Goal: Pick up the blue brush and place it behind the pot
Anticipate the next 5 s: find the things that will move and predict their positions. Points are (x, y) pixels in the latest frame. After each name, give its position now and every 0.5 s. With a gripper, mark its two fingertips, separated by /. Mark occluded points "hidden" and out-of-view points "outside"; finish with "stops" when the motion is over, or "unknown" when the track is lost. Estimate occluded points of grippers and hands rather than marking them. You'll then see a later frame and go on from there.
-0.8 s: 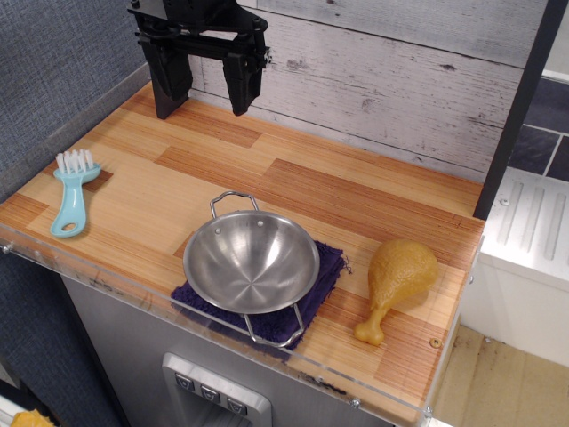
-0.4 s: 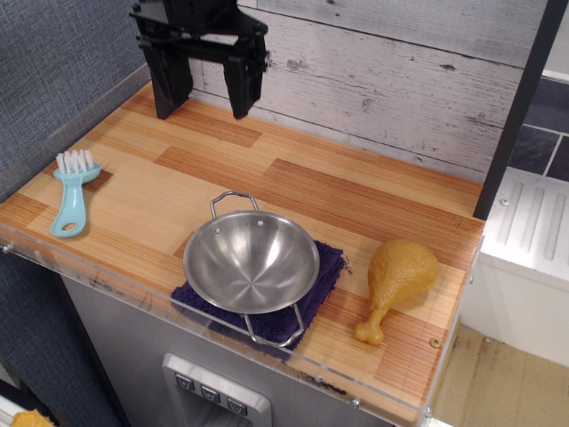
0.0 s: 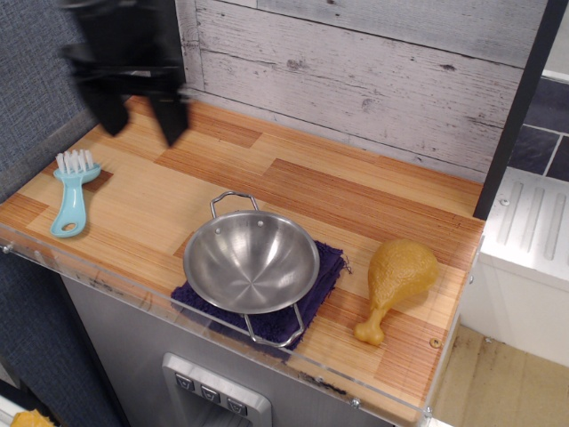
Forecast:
light blue brush: (74, 191) (74, 191) (74, 191) (74, 190) (97, 167) (125, 139) (153, 111) (272, 100) (359, 142) (369, 191) (366, 200)
black robot gripper: (114, 135)/(172, 146) (25, 165)/(80, 177) (33, 183)/(86, 196) (45, 197)/(97, 212) (72, 178)/(117, 191) (105, 150)/(143, 160) (138, 122)/(169, 130) (258, 114)/(286, 119) (341, 158)/(372, 163) (351, 207)/(382, 214) (325, 167)/(375, 178)

